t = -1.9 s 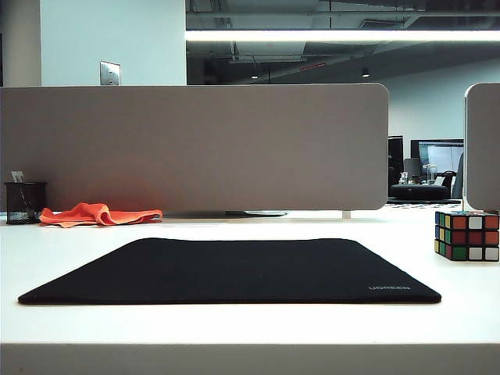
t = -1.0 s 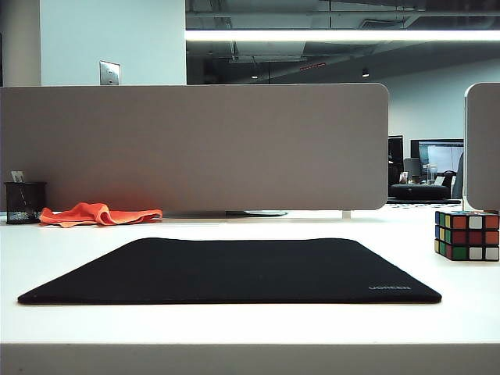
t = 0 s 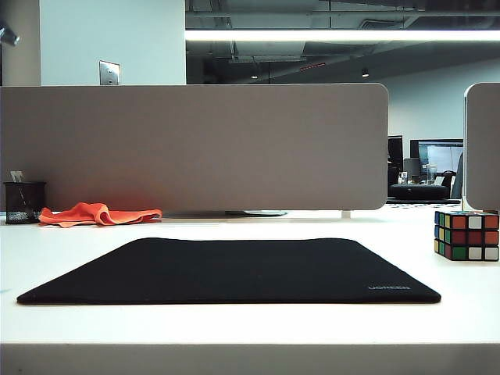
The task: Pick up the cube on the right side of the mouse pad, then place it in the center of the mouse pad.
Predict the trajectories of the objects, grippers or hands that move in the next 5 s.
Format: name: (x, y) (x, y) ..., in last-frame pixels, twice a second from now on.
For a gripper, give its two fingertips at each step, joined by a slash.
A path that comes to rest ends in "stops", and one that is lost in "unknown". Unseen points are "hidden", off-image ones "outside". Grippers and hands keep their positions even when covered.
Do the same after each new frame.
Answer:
Rubik's cube: (467, 236) (467, 236) (467, 236) (467, 236) (467, 236) (467, 236) (466, 235) (469, 227) (436, 177) (351, 111) (290, 150)
robot's left gripper: outside/(10, 39) (4, 7)/outside (57, 29)/(71, 13) (63, 22)/(77, 4) (61, 28)/(75, 10) (61, 28)/(75, 10) (61, 28)/(75, 10) (60, 31)/(74, 12) (59, 33)/(73, 15) stops
robot's right gripper: outside outside (458, 72)/outside (445, 178)/outside (447, 220)/outside (439, 229)/outside (444, 228)/(491, 228) (444, 228)/(492, 228) (426, 123)/(472, 128) (334, 41)/(373, 53) (270, 141)/(308, 149)

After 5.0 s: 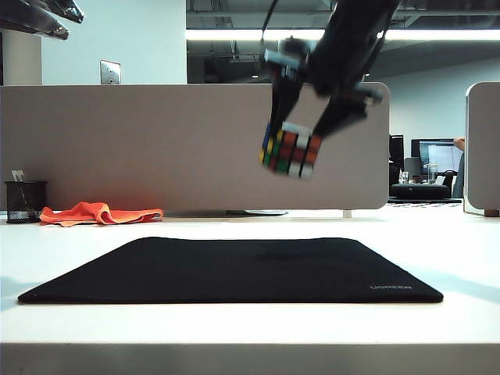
Rubik's cube: (291, 150) (265, 204) (251, 235) stops
robot's left gripper: (61, 33)/(74, 16) (54, 42)/(67, 30) (53, 43)/(66, 31) (53, 45)/(66, 32) (46, 50)/(51, 47) (26, 27)/(29, 25) outside outside outside outside outside
robot's right gripper: (271, 140)/(308, 149) (245, 201)/(282, 202) (229, 228)/(270, 221) (239, 135)/(286, 131) (403, 61)/(408, 60) outside outside outside outside outside outside

